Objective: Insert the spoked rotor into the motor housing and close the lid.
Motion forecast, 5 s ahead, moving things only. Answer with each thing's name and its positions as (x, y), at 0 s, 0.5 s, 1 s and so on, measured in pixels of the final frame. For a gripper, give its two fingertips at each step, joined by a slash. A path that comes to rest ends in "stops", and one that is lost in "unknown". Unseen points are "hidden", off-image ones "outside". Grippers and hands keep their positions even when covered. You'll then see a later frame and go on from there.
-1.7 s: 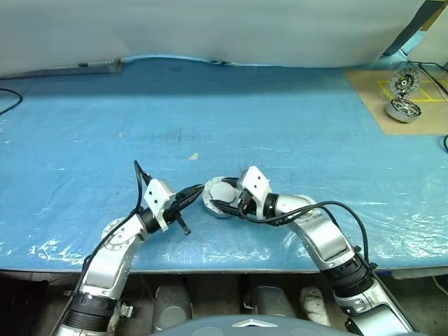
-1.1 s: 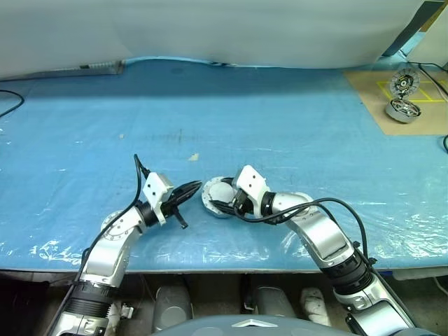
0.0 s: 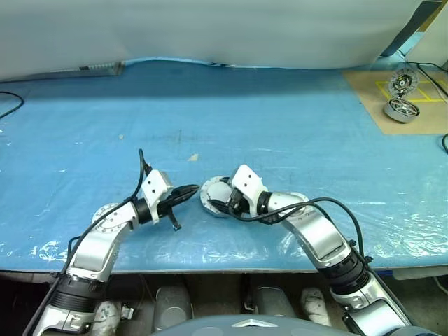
round silver motor lid: (219, 194) (217, 193) (217, 193) (217, 193) (217, 193) (220, 193) (231, 199) (231, 199) (225, 194) (222, 192) (222, 192)
silver motor housing: (219, 199) (217, 198) (217, 198) (217, 198) (217, 198) (219, 198) (227, 206) (228, 206) (225, 200) stops
left gripper: (199, 185)/(199, 187) (191, 171)/(192, 173) (185, 180)/(186, 183) (193, 181)/(193, 183) (206, 181)/(206, 184) (209, 183)/(209, 186) (212, 187)/(213, 190) (213, 187)/(213, 190) (205, 183)/(205, 186) (204, 180)/(204, 182) (208, 172)/(208, 175)
right gripper: (208, 200)/(220, 179) (207, 199)/(218, 179) (206, 200)/(218, 178) (206, 200)/(217, 178) (206, 200)/(218, 178) (208, 199)/(223, 174) (220, 201)/(238, 182) (220, 203)/(237, 182) (213, 201)/(230, 176) (210, 200)/(226, 173) (210, 200)/(226, 173)

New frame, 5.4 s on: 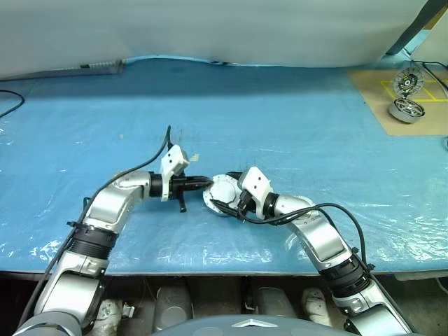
round silver motor lid: (223, 192) (223, 192) (224, 192) (224, 191) (224, 190) (224, 190) (223, 189) (222, 187) stops
silver motor housing: (223, 197) (223, 197) (224, 197) (224, 196) (224, 196) (223, 195) (222, 194) (222, 192) (222, 189) stops
left gripper: (213, 181)/(213, 183) (211, 186)/(211, 189) (210, 191)/(210, 194) (210, 190)/(210, 193) stops
right gripper: (211, 200)/(226, 173) (211, 199)/(227, 173) (211, 197)/(227, 174) (211, 196)/(228, 173) (210, 194)/(228, 173) (210, 193)/(228, 172) (209, 192)/(228, 171) (208, 192)/(227, 169) (208, 190)/(227, 165) stops

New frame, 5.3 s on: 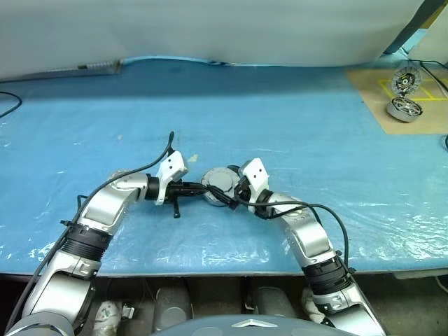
left gripper: (208, 188)/(208, 190) (207, 187)/(207, 190) (206, 185)/(206, 188) (200, 182)/(200, 184) (193, 177)/(193, 179) (193, 176)/(193, 179) (192, 179)/(192, 181) (192, 183)/(192, 185) (194, 180)/(194, 183) (201, 175)/(201, 178) (206, 172)/(205, 176)
right gripper: (206, 186)/(227, 167) (210, 174)/(231, 157) (216, 159)/(239, 145) (213, 166)/(235, 149) (205, 188)/(222, 166) (207, 187)/(221, 169) (205, 187)/(220, 169) (204, 187)/(219, 169) (204, 187)/(219, 170) (204, 187)/(219, 171) (208, 183)/(225, 168)

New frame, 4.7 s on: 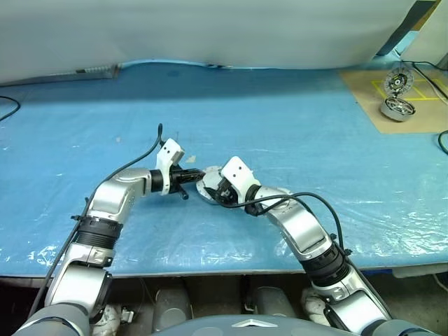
round silver motor lid: (215, 182) (216, 182) (218, 181) (219, 181) (218, 181) (223, 175) (222, 160) (213, 147) (205, 148) (198, 145) (191, 142)
silver motor housing: (215, 187) (216, 187) (218, 187) (219, 187) (218, 187) (223, 180) (222, 166) (213, 152) (205, 154) (198, 151) (191, 148)
left gripper: (205, 172)/(204, 176) (207, 172)/(206, 176) (208, 172)/(206, 176) (209, 172)/(207, 176) (207, 174)/(206, 177) (205, 160)/(203, 164) (203, 152)/(199, 162) (199, 145)/(197, 164) (192, 141)/(194, 162) (187, 138)/(190, 157) (182, 135)/(186, 152)
right gripper: (204, 188)/(219, 171) (210, 180)/(228, 166) (220, 174)/(241, 167) (223, 180)/(230, 188) (228, 187)/(232, 194) (233, 180)/(236, 187) (232, 166)/(235, 174) (223, 154)/(226, 163) (219, 156)/(222, 164) (227, 156)/(230, 163) (234, 157)/(237, 163)

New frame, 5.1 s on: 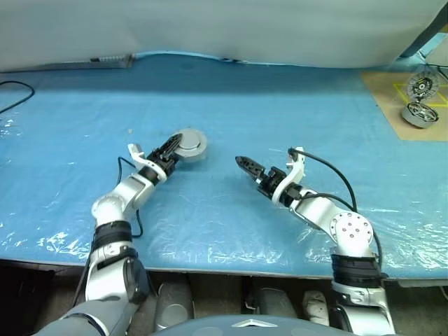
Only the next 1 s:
round silver motor lid: (190, 141) (198, 123) (193, 130)
silver motor housing: (190, 147) (198, 128) (193, 135)
left gripper: (181, 134)/(185, 151) (193, 116)/(193, 132) (192, 120)/(189, 139)
right gripper: (236, 157)/(239, 162) (232, 176)/(256, 164) (228, 178)/(252, 163)

